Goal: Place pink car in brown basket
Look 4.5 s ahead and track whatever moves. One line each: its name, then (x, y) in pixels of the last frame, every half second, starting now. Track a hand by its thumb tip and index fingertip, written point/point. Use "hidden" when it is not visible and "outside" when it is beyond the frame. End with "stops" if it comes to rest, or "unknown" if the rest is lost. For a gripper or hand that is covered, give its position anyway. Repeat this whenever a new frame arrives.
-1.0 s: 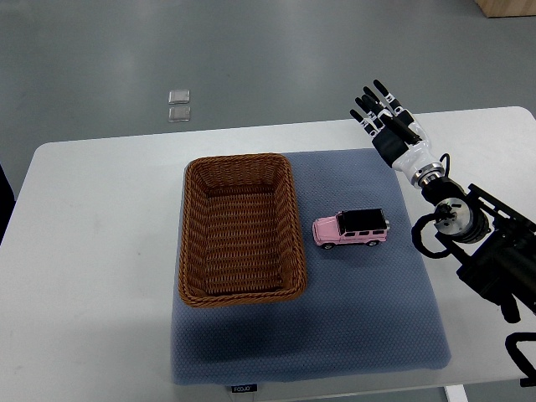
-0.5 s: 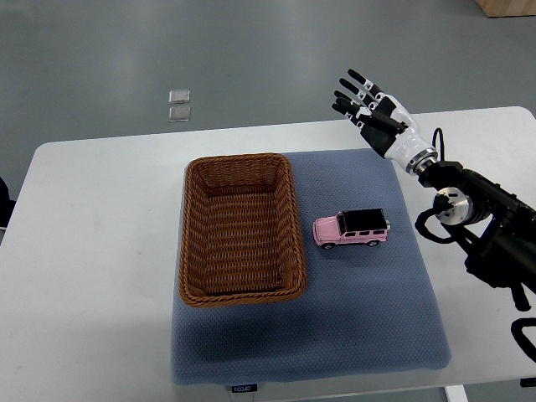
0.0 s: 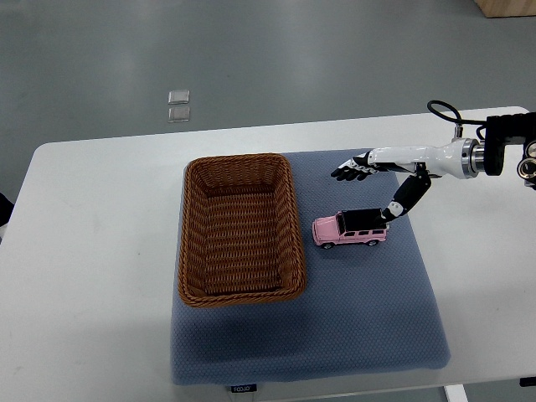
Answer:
pink toy car: (351, 228) (351, 228) (351, 228) (357, 217) (341, 148) (259, 185) (238, 211) (241, 221) stops
five-fingered robot hand: (381, 219)/(333, 174) (371, 239)/(332, 192) (369, 245)/(334, 207) (373, 230)/(347, 201) (359, 163)/(333, 127) (280, 196)/(252, 164) (259, 221)/(232, 190) (260, 230)/(227, 190) (282, 143)/(270, 89) (386, 111)/(380, 72)

